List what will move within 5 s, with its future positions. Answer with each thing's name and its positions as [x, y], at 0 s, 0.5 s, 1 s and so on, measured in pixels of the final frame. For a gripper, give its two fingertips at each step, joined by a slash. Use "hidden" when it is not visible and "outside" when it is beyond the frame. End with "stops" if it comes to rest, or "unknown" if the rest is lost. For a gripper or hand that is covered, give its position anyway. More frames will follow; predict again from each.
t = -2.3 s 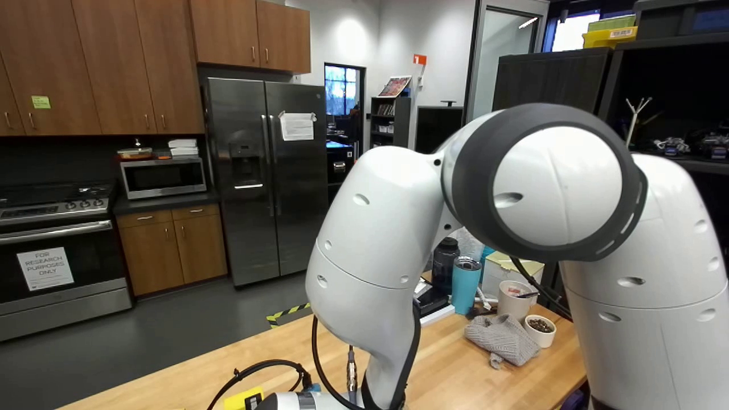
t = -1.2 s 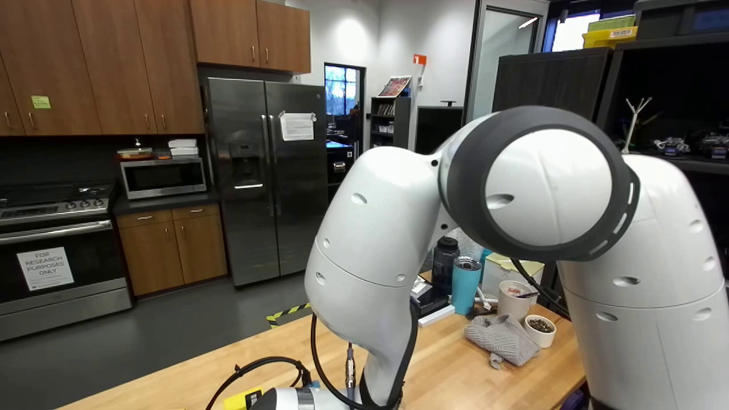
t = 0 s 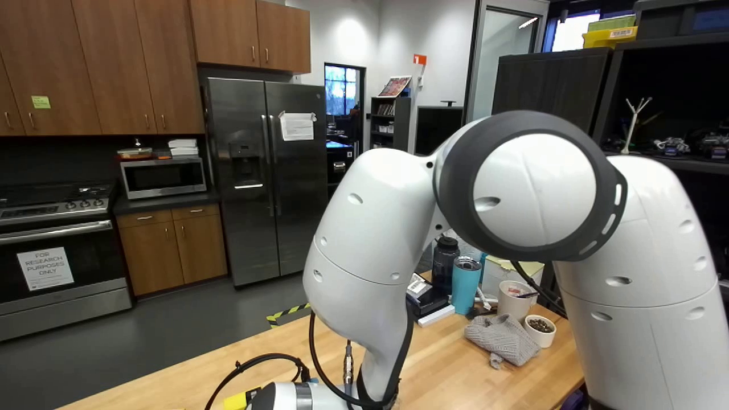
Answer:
gripper: [253, 404]/[253, 405] [251, 401]/[251, 402] [250, 400]/[250, 401] [251, 397]/[251, 398] [251, 397]/[251, 398] [249, 395]/[249, 396] [249, 395]/[249, 396] [249, 396]/[249, 396] [247, 395]/[247, 395] stops

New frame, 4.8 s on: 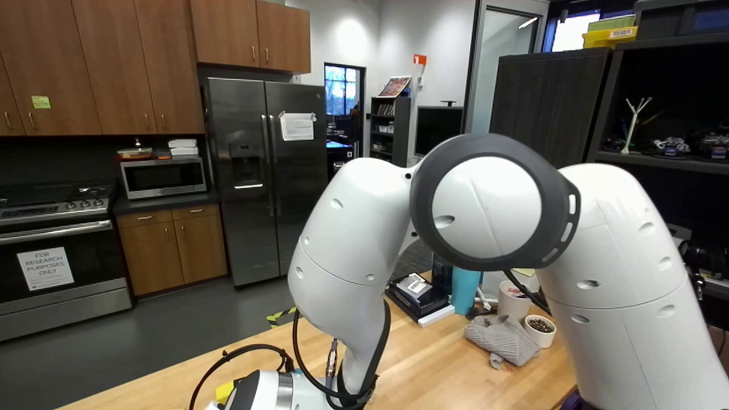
gripper: [243, 392]/[243, 393] [243, 391]/[243, 391] [249, 397]/[249, 397] [260, 391]/[260, 392] [256, 376]/[256, 377] [255, 375]/[255, 379] [243, 365]/[245, 374] [240, 350]/[254, 379] [237, 364]/[258, 401] [224, 363]/[245, 400] [225, 366]/[242, 399]

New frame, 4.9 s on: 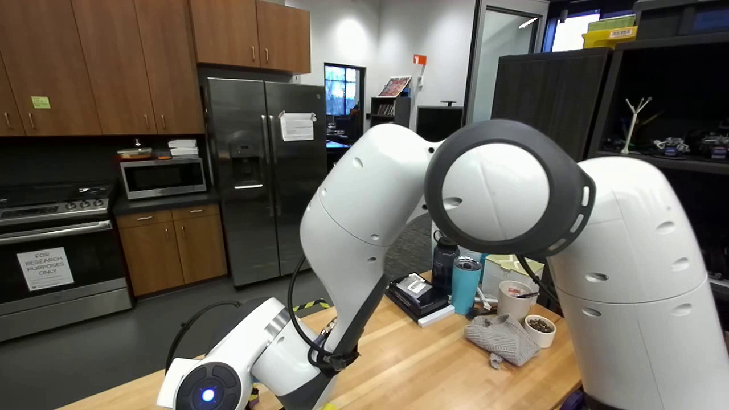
gripper: [224, 365]/[242, 399] [232, 373]/[241, 390] [237, 381]/[237, 381] [234, 374]/[240, 385] [223, 354]/[240, 383] [218, 350]/[239, 382] [224, 355]/[244, 385] [231, 364]/[240, 375] [235, 368]/[236, 369] [230, 363]/[239, 375] [222, 356]/[245, 381]

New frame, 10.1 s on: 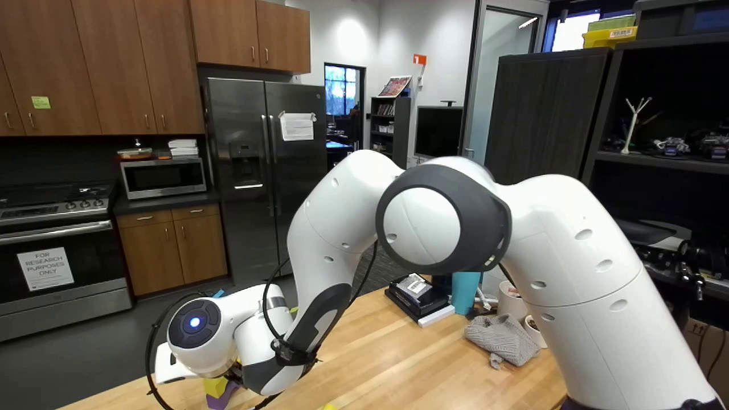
gripper: [210, 358]/[240, 378] [203, 350]/[233, 371] [172, 351]/[207, 375] [147, 389]/outside [150, 403]/outside outside [146, 409]/outside [148, 409]/outside outside outside outside

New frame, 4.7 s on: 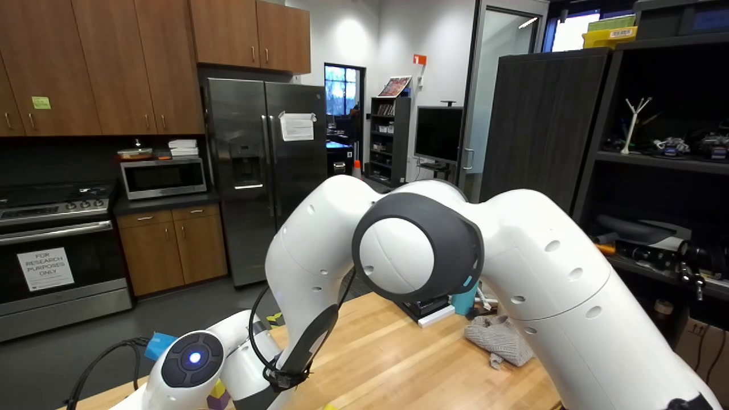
yellow block: hidden hidden hidden hidden [166, 404] [165, 388] [174, 372] [198, 363] [212, 361] [217, 363] [221, 365]
gripper: outside outside outside outside [146, 398]/[176, 402] [147, 374]/[177, 379] [161, 356]/[190, 362] [181, 347]/[209, 354] [197, 344]/[223, 351] [204, 347]/[230, 354] [205, 351]/[232, 358]

